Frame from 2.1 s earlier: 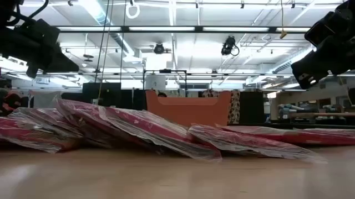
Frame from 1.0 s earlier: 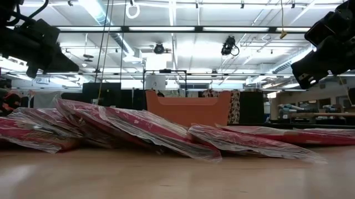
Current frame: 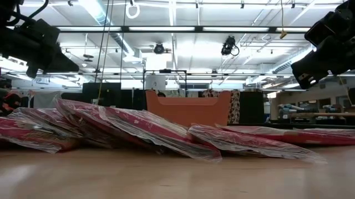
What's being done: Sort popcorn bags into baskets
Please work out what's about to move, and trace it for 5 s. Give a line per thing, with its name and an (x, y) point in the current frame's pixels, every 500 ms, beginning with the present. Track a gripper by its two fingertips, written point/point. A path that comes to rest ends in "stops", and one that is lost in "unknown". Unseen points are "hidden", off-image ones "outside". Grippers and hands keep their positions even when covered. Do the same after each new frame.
robot's left gripper: (79, 69)/(80, 68) (82, 60)/(83, 59) (84, 55)/(85, 53) (88, 22)/(88, 19) (100, 15)/(100, 12) (111, 19)/(110, 9) (124, 6)/outside (129, 6)/outside stops
robot's right gripper: (292, 68)/(291, 69) (292, 68)/(291, 69) (292, 68)/(291, 69) (268, 34)/(268, 35) (267, 19)/(267, 20) (233, 20)/(233, 21) (213, 5)/(213, 6) (286, 78)/(285, 78) outside/(353, 113) outside outside

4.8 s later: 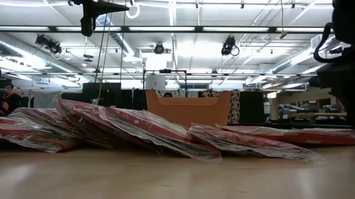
red popcorn bag: (327, 135) (315, 131) (285, 104) (225, 63) hidden hidden hidden hidden hidden hidden hidden
robot's left gripper: (129, 9)/outside (129, 9)/outside (130, 5)/outside (129, 7)/outside (127, 18)/(129, 7) (125, 22)/(127, 11) (122, 30)/(124, 19) stops
robot's right gripper: outside outside/(353, 138) (318, 110)/(317, 110) (212, 45)/(212, 45) (189, 69)/(189, 69) (191, 94)/(193, 93) (202, 55)/(200, 59) (276, 88)/(262, 98) (266, 122)/(249, 130) (259, 116)/(247, 124) (262, 141)/(251, 144)

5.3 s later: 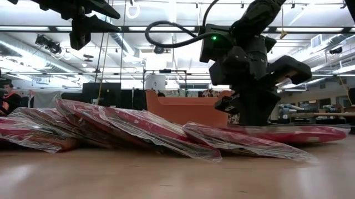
red popcorn bag: (282, 134) (224, 101) (185, 70) hidden hidden hidden hidden hidden hidden hidden hidden
red popcorn bag: (247, 142) (247, 142) (257, 144) (257, 144) (257, 144) (257, 144) (257, 144) (244, 141) (195, 131) (215, 129) (259, 135)
red popcorn bag: (161, 133) (161, 133) (161, 133) (161, 133) (161, 133) (161, 133) (161, 133) (158, 133) (152, 132) (186, 138) (193, 139)
robot's left gripper: (119, 30)/(121, 18) (120, 31)/(121, 19) (120, 31)/(122, 19) (121, 33)/(123, 21) (135, 42)/(137, 29) (130, 52)/(132, 37) (94, 77)/(93, 62) (79, 89)/(77, 78) (74, 110)/(72, 100) (68, 108)/(67, 96) (69, 103)/(67, 89)
robot's right gripper: (255, 139)/(254, 139) (204, 80)/(204, 80) (185, 62)/(185, 62) (189, 82)/(191, 83) (194, 43)/(192, 49) (240, 54)/(229, 66) (247, 79)/(243, 88) (278, 131)/(270, 132) (171, 124)/(172, 125) (212, 119)/(212, 120) (261, 104)/(265, 105)

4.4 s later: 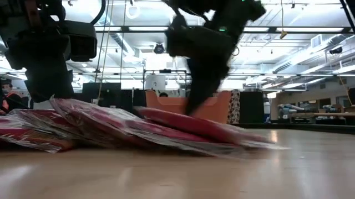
red popcorn bag: (206, 128) (250, 133) (294, 139) (302, 140) (302, 140) (300, 140) (288, 135) (265, 103) (219, 67) (190, 69) hidden
red popcorn bag: (184, 138) (191, 139) (198, 139) (200, 139) stops
red popcorn bag: (119, 124) (122, 125) (125, 126) stops
robot's left gripper: (71, 109)/(70, 97) (67, 104)/(66, 91) (70, 101)/(68, 87) (54, 101)/(48, 86) (54, 102)/(47, 87) (53, 102)/(46, 87) (49, 102)/(41, 86) (56, 91)/(48, 73) (94, 42)/(90, 18) (106, 45)/(106, 23) (113, 51)/(115, 31)
robot's right gripper: (188, 114)/(190, 116) (253, 104)/(256, 105) (273, 118)/(284, 118) (267, 122)/(282, 123) (271, 129)/(282, 128) (277, 155)/(285, 151) (287, 151)/(287, 149) (262, 94)/(262, 94) (211, 52)/(211, 52) (188, 69)/(188, 69) (191, 95)/(191, 93)

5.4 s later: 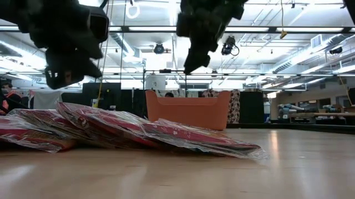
red popcorn bag: (202, 139) (202, 139) (202, 139) (204, 139) (209, 138) (209, 126) (187, 97) (173, 80) hidden hidden hidden
red popcorn bag: (126, 127) (126, 127) (126, 127) (128, 127) (130, 127) (138, 129) (155, 133) (165, 135) (166, 135) stops
red popcorn bag: (104, 125) (104, 125) (104, 125) (104, 125) (104, 125) (106, 126) (112, 128) (116, 129) stops
robot's left gripper: (99, 75)/(101, 59) (95, 81)/(95, 66) (86, 77)/(85, 60) (78, 76)/(76, 58) (70, 80)/(67, 61) (64, 80)/(61, 61) (74, 81)/(72, 64) (75, 79)/(74, 61) (76, 78)/(74, 60) (75, 78)/(74, 59) (87, 79)/(84, 63)
robot's right gripper: (185, 66)/(185, 73) (190, 63)/(187, 76) (186, 109)/(184, 115) (185, 120)/(182, 130) (195, 133)/(191, 138) (201, 115)/(201, 116) (185, 68)/(185, 68) (192, 79)/(193, 79) (206, 97)/(206, 97) (201, 96)/(204, 97) (182, 70)/(187, 77)

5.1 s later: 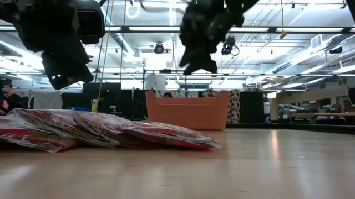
red popcorn bag: (168, 135) (168, 135) (172, 136) (172, 136) (171, 134) (190, 140) (213, 143) (226, 145) (225, 146) (224, 147) (223, 148)
red popcorn bag: (118, 129) (118, 129) (120, 129) (122, 129) (128, 129) (135, 132) stops
red popcorn bag: (62, 127) (62, 127) (62, 127) (64, 128) (74, 132) stops
robot's left gripper: (89, 79)/(86, 64) (51, 93)/(44, 77) (46, 78)/(40, 60) (68, 112)/(67, 102) (72, 123)/(71, 114) (71, 120)/(71, 109) (65, 97)/(59, 79) (67, 79)/(59, 58) (68, 75)/(55, 48) (132, 124)/(128, 105) (149, 141)/(149, 134)
robot's right gripper: (180, 65)/(184, 73) (191, 68)/(192, 80) (210, 107)/(209, 116) (214, 128)/(216, 139) (172, 104)/(176, 124) (185, 100)/(189, 119) (220, 104)/(227, 125) (232, 112)/(252, 141) (211, 110)/(237, 147) (198, 105)/(224, 143) (224, 107)/(243, 147)

